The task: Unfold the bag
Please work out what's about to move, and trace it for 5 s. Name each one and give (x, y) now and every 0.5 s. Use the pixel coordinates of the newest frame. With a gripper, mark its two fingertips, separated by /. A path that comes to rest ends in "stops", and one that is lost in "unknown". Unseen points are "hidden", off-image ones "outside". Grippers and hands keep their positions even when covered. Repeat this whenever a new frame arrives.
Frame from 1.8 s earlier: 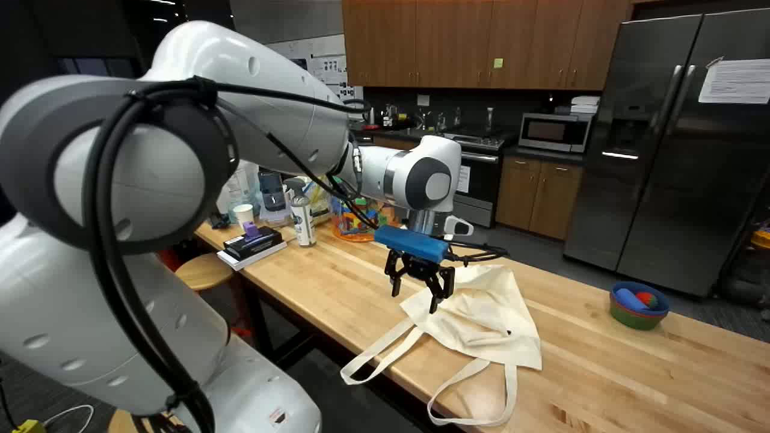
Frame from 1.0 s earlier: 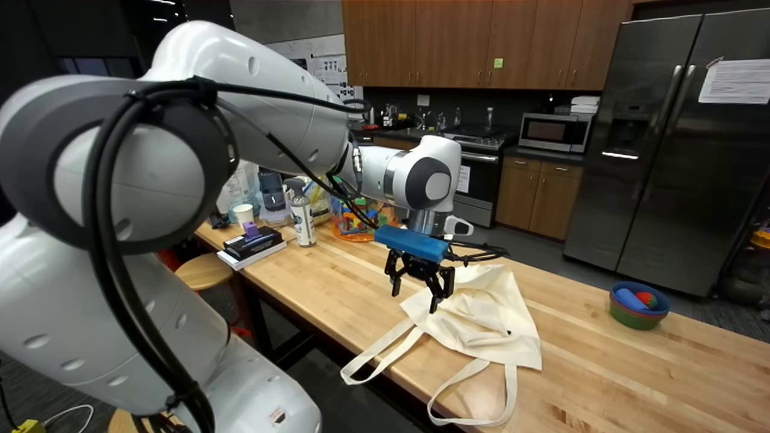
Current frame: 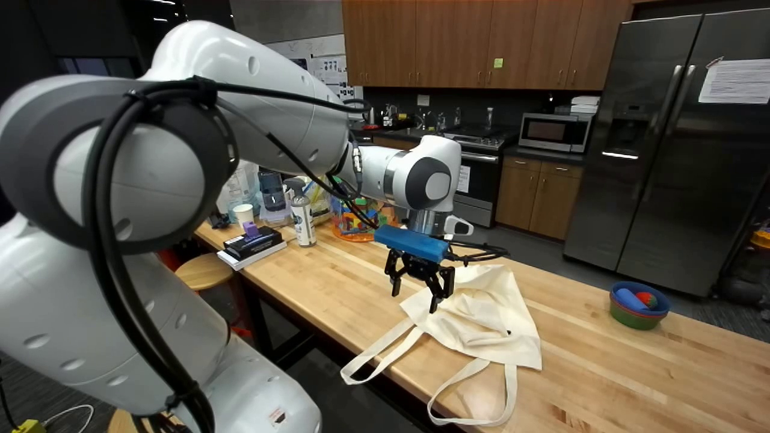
gripper: (431, 312)/(396, 297) (431, 312)/(396, 297) (419, 301)/(386, 289) (413, 281)/(384, 272) (439, 267)/(410, 261) (457, 267)/(428, 263) (458, 266)/(428, 262) (458, 267)/(429, 263) (481, 274)/(451, 269) (481, 268)/(452, 262) (475, 280)/(449, 274)

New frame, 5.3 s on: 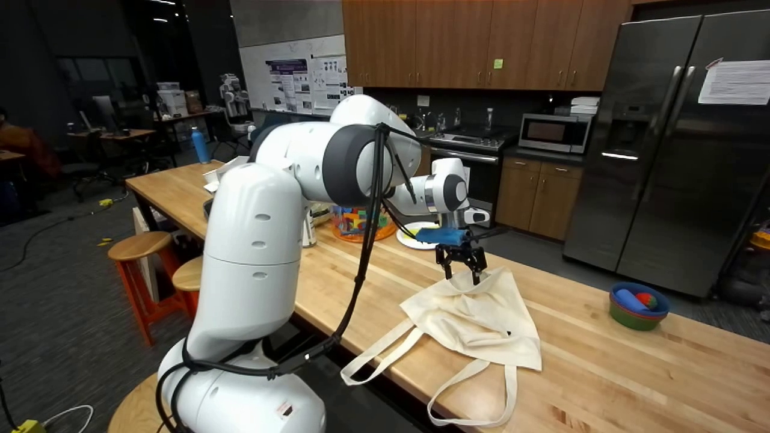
cream canvas tote bag: (473, 325) (473, 325) (473, 325) (474, 327) (475, 328) (475, 325) (473, 319) (461, 313) (435, 305) (409, 302) (393, 301)
gripper: (476, 284)/(450, 278) (476, 284)/(450, 279) (473, 285)/(449, 279) (465, 284)/(455, 281) (459, 280)/(459, 280) (463, 264)/(463, 264) (464, 249)/(464, 249) (439, 249)/(439, 249) (404, 246)/(404, 246) (370, 245)/(370, 245) (349, 251)/(348, 251)

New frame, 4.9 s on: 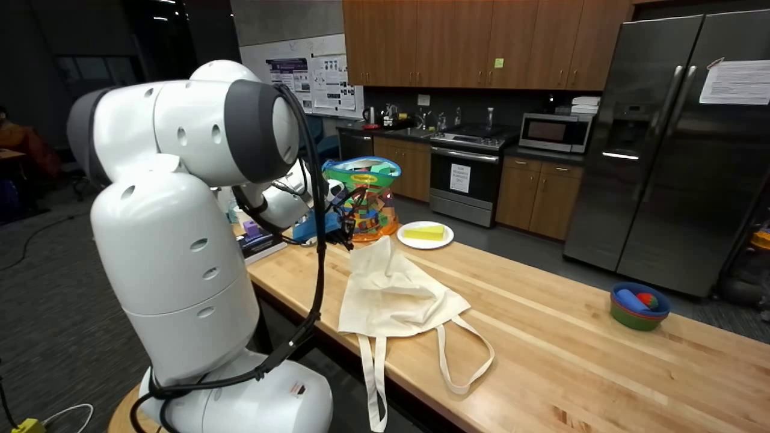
cream canvas tote bag: (393, 301) (393, 303) (392, 306) (392, 306) (392, 306) (392, 303) (389, 302) (384, 303) (376, 304) (359, 300) (355, 301)
gripper: (352, 249)/(351, 249) (349, 253)/(349, 253) (376, 253)/(373, 253) (412, 257)/(405, 257) (411, 257)/(402, 257) (412, 250)/(391, 250) (392, 250)/(367, 246) (377, 259)/(351, 254) (366, 256)/(340, 256) (315, 248)/(291, 249) (276, 250)/(254, 248)

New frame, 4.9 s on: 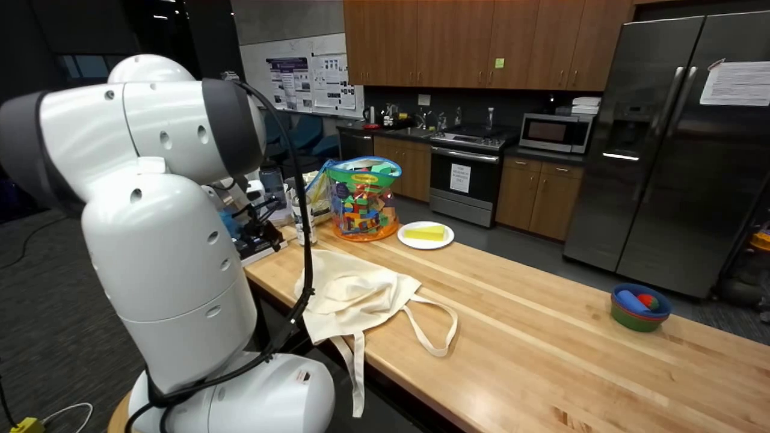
cream canvas tote bag: (355, 301) (355, 301) (355, 301) (355, 301) (355, 301) (355, 301) (354, 301) (349, 296) (350, 291) (361, 287) (371, 287)
gripper: (278, 249)/(257, 248) (277, 250)/(256, 249) (287, 244)/(266, 243) (306, 244)/(288, 243) (317, 251)/(300, 250) (322, 265)/(307, 265) (314, 263)/(309, 263) (315, 250)/(314, 250) (325, 239)/(325, 239) (348, 231)/(348, 230) (369, 230)/(368, 229)

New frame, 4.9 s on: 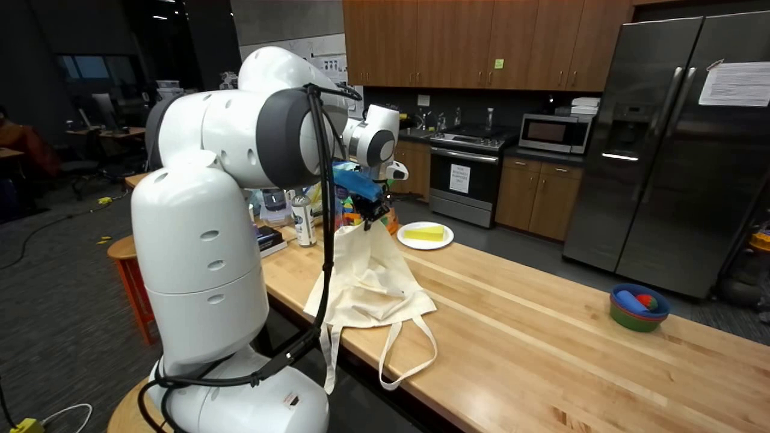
cream canvas tote bag: (369, 286) (385, 291) (400, 293) (413, 295) (416, 295) (406, 296) (401, 300) stops
gripper: (366, 230)/(365, 229) (390, 234)/(389, 233) (415, 236)/(415, 235) (431, 233)/(430, 232) (433, 234)/(432, 234) (408, 236)/(407, 236) (405, 237)/(403, 237) stops

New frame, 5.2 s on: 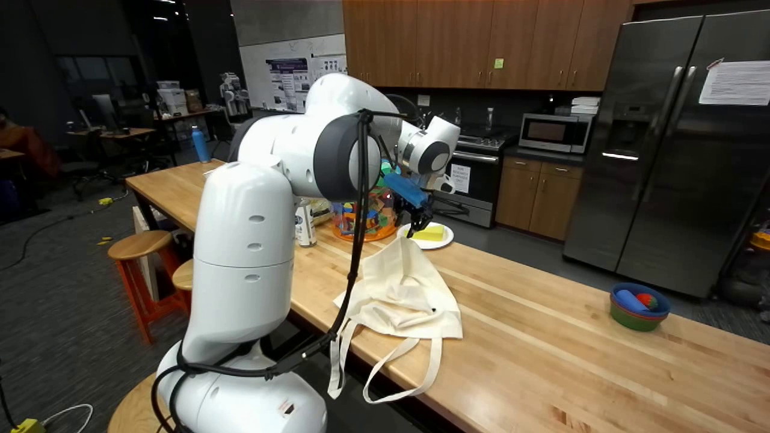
cream canvas tote bag: (401, 303) (401, 303) (401, 303) (401, 303) (402, 302) (413, 304) (431, 306) (446, 309) (458, 303) (456, 300) (447, 303)
gripper: (408, 237)/(396, 227) (418, 245)/(401, 228) (413, 255)/(394, 239) (401, 255)/(387, 246) (403, 251)/(401, 249) (426, 250)/(425, 249) (457, 252)/(456, 251) (485, 263)/(484, 262) (499, 256)/(498, 255) (488, 248)/(487, 247) (469, 249)/(468, 248)

